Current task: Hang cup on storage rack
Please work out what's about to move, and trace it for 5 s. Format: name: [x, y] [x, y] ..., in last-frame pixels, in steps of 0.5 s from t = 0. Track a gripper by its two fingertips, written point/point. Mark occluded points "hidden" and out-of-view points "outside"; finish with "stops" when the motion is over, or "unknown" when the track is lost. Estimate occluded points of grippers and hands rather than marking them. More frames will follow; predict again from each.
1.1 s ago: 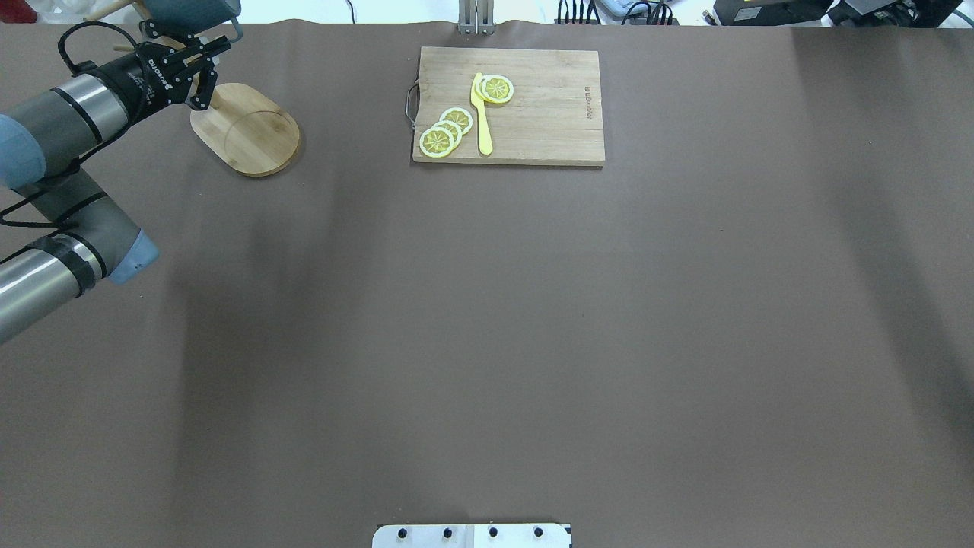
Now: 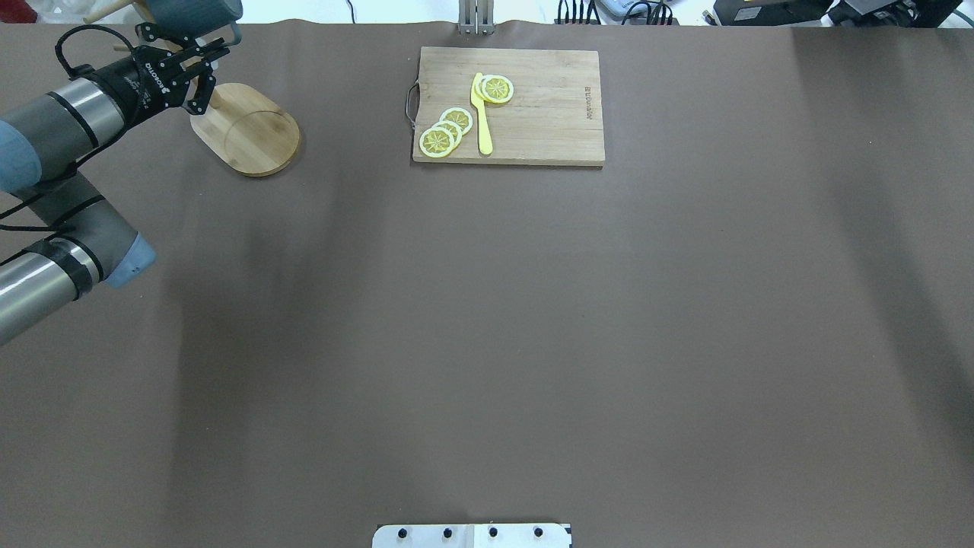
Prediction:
robot's left gripper: [227, 49]/[223, 43] [234, 62]/[213, 28] [238, 71]/[201, 10] [225, 77]/[183, 13] [211, 93]/[168, 24] [202, 129]/[188, 84] [163, 138]/[188, 142] [83, 108]/[127, 152] outside outside outside

